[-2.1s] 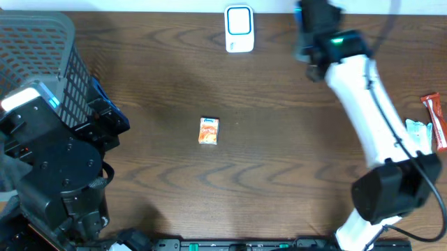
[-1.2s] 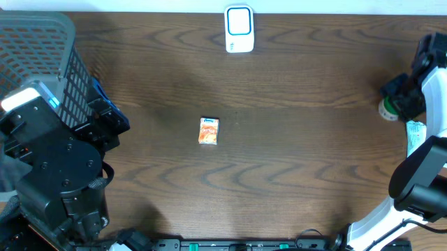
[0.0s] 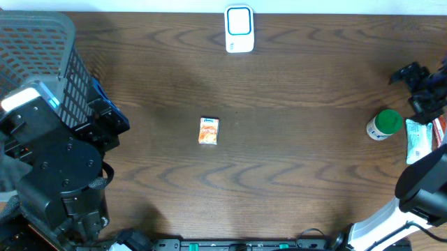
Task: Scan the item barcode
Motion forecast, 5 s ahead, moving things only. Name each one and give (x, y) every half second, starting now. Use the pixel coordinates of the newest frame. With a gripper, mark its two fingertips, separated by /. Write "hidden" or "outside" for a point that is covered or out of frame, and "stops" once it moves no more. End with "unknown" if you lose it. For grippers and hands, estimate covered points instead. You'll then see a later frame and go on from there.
small orange tissue pack: (209, 130) (209, 130) (209, 130) (209, 130) (209, 130) hidden hidden (226, 134) hidden hidden hidden
robot's right gripper: (391, 83)/(409, 114) (369, 70)/(391, 100) (278, 72)/(310, 89) (206, 112)/(238, 113) (188, 127)/(199, 125) (189, 134)/(198, 133) (207, 140)/(208, 140) (214, 135)/(219, 134) (195, 149)/(203, 147) (210, 157)/(213, 156) (238, 141)/(238, 141)

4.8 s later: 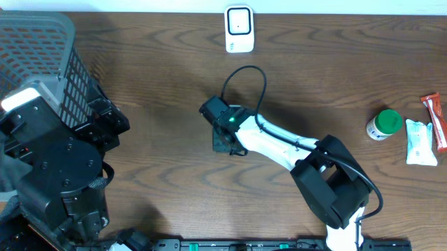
small orange tissue pack: hidden (228, 128) (228, 128) (228, 128) (230, 130) (239, 139) (248, 148) (249, 150) (243, 144) (234, 115) (226, 69)
robot's right gripper: (227, 145)/(229, 145) (232, 139)/(263, 143) (216, 119)/(250, 120) (210, 110)/(242, 110) (217, 124)/(241, 122) (229, 129)/(246, 129) (240, 143)/(260, 144) (238, 150)/(255, 151) (232, 139)/(246, 140) (221, 107)/(233, 107) (214, 58)/(227, 57)

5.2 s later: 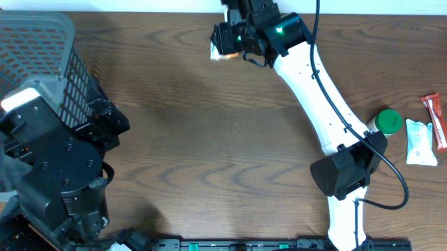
small orange tissue pack: (224, 49) hidden hidden hidden hidden (389, 71) (402, 93) (404, 91) (404, 91) (404, 91) hidden
robot's right gripper: (214, 37)/(229, 34) (210, 6)/(228, 2) outside (240, 10)/(249, 9) (317, 18)/(327, 17) (385, 65)/(394, 66) (383, 82)/(415, 90) (383, 47)/(416, 64) (361, 77)/(395, 96) (342, 78)/(376, 95) (300, 75)/(339, 85)

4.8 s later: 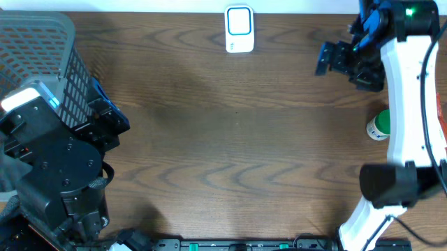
robot's right gripper: (316, 73)/(353, 86) (274, 86)/(312, 92) (272, 87)/(310, 95) (274, 70)/(320, 64) (325, 76)/(382, 55) (367, 110)/(429, 92) (340, 141)/(390, 129) (317, 142)/(359, 133) (318, 142)/(359, 135) (309, 146)/(346, 140) (312, 146)/(349, 140)

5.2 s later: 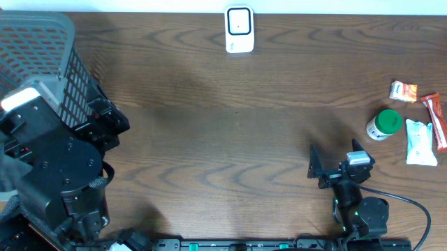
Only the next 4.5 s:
robot's left gripper: (41, 110)/(94, 82) (41, 110)/(94, 82) (41, 110)/(94, 82) (43, 111)/(95, 84) (84, 116)/(124, 102) (101, 140)/(137, 132) (115, 142)/(151, 139) (119, 145)/(155, 143) stops

